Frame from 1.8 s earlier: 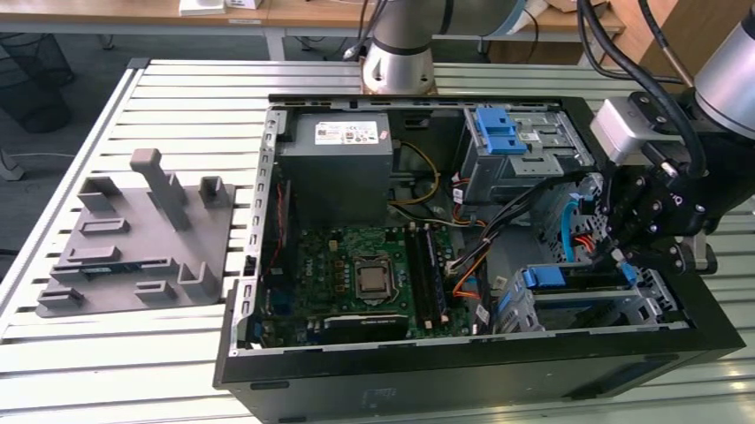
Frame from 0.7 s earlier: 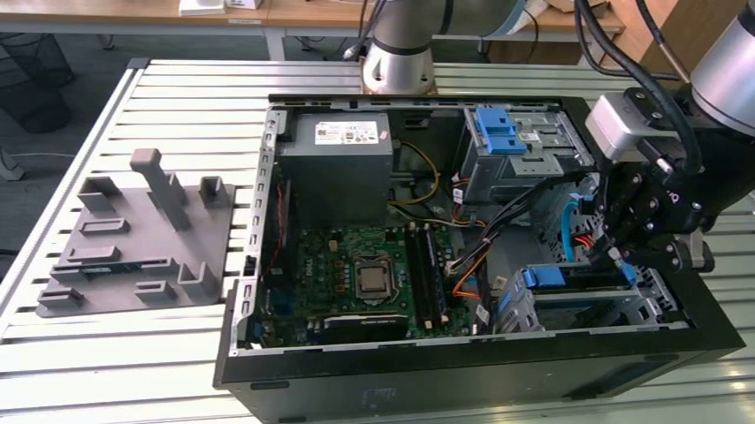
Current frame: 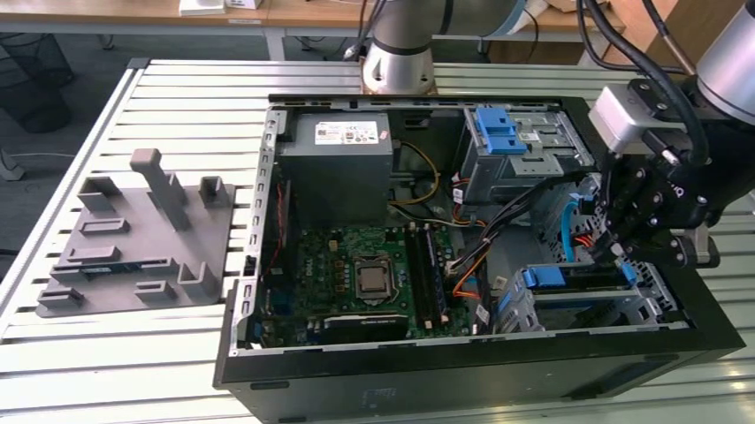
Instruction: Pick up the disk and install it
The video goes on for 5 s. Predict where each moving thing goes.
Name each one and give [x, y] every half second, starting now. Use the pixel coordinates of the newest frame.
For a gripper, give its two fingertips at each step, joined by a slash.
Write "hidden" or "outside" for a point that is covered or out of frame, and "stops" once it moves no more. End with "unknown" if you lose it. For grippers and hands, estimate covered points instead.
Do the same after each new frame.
black robot gripper: [596, 266]/[591, 256] [590, 266]/[585, 256] [585, 266]/[581, 256] [585, 264]/[581, 254] [589, 259]/[584, 250] [592, 255]/[587, 245] [595, 250]/[589, 240] [596, 247]/[590, 236] [598, 243]/[592, 232] [599, 239]/[593, 228] [596, 233]/[591, 222]

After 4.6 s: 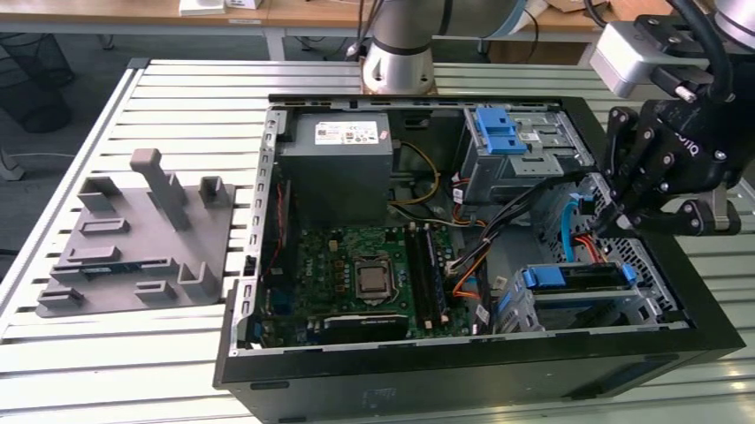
black robot gripper: [599, 238]/[593, 227] [596, 232]/[590, 221] [592, 225]/[586, 215] [589, 219]/[583, 208] [588, 215]/[582, 205] [587, 211]/[581, 201] [586, 207]/[580, 197] [584, 205]/[578, 194] stops

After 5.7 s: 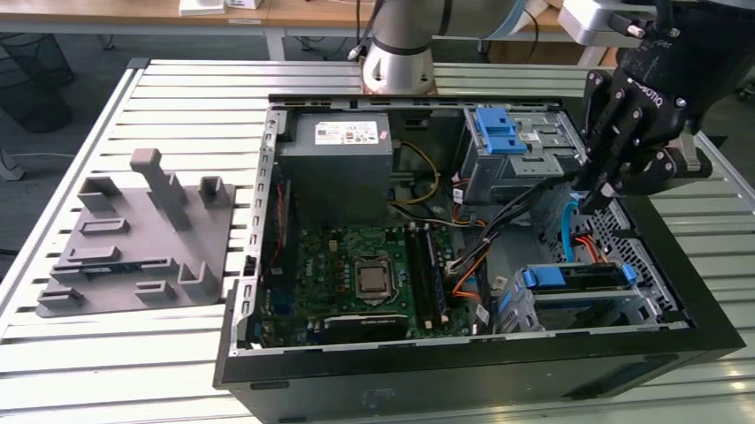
black robot gripper: [584, 212]/[572, 188] [584, 216]/[572, 193] [583, 218]/[573, 198] [582, 219]/[574, 203] [580, 220]/[574, 208] [580, 222]/[574, 210] [580, 224]/[574, 213] [580, 226]/[574, 215] [579, 228]/[574, 218] stops

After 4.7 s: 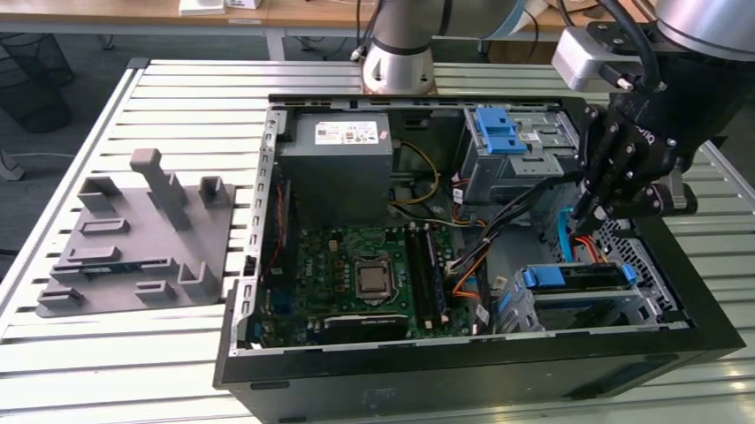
black robot gripper: [579, 231]/[574, 220] [578, 237]/[574, 226] [578, 242]/[573, 232] [578, 247]/[574, 236] [579, 251]/[574, 240] [579, 251]/[574, 240] [581, 252]/[576, 241] [583, 253]/[578, 243] [583, 256]/[578, 245] stops

